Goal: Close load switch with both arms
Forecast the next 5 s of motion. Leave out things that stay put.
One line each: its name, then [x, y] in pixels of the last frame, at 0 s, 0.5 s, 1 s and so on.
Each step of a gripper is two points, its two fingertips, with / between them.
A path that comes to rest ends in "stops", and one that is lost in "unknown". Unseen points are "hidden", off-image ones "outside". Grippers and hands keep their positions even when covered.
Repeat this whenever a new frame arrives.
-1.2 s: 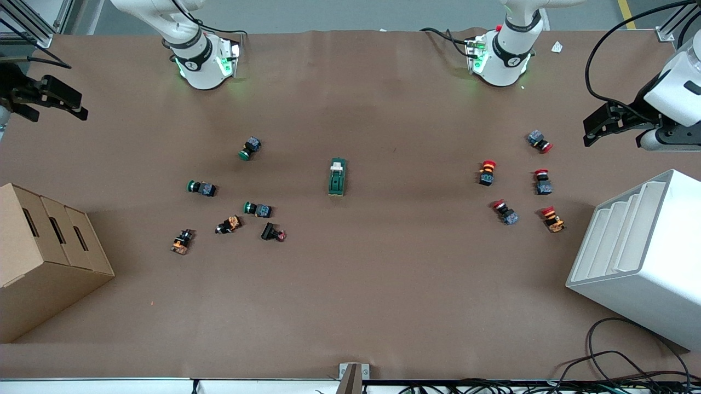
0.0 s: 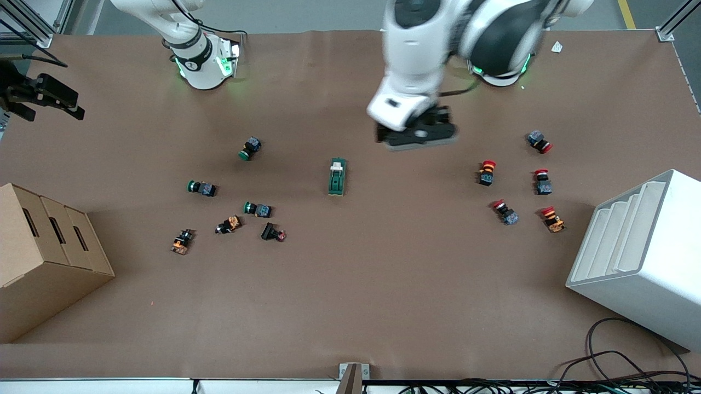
robot's left gripper: [393, 148]/[432, 142] [336, 155]/[368, 147] [323, 163]/[351, 156] [326, 171]/[353, 168] [324, 168]/[350, 168] stops
robot's right gripper: [36, 117]/[82, 116] [37, 119]/[83, 118] [55, 145]/[98, 144] [98, 151]/[135, 159] [181, 158]/[210, 172] [258, 166]/[283, 182] [306, 166]/[329, 180] [326, 161]/[348, 175] [335, 160]/[356, 174] [337, 161]/[358, 175] [336, 166]/[356, 181]

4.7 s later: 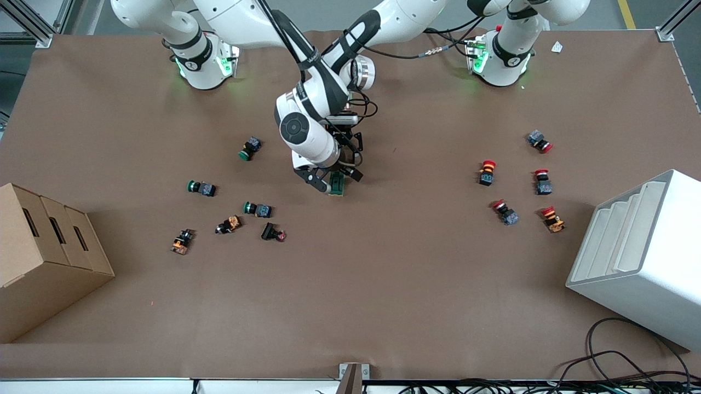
robot's left gripper: [327, 164]/[353, 165] [327, 164]/[353, 165] [327, 164]/[353, 165] [327, 164]/[353, 165] [327, 164]/[353, 165] [329, 172]/[356, 172] [329, 171]/[357, 167] [344, 180]/[378, 177] [414, 194]/[455, 188] [506, 202]/[553, 198] [573, 163]/[625, 161]
robot's right gripper: [336, 163]/[357, 177] [336, 173]/[356, 188] [337, 182]/[356, 198] [336, 187]/[356, 203] [333, 192]/[354, 206] [279, 211]/[303, 223] [176, 211]/[208, 214] [123, 186]/[159, 189] [109, 169]/[147, 171] [89, 157]/[127, 158] [90, 151]/[128, 152]

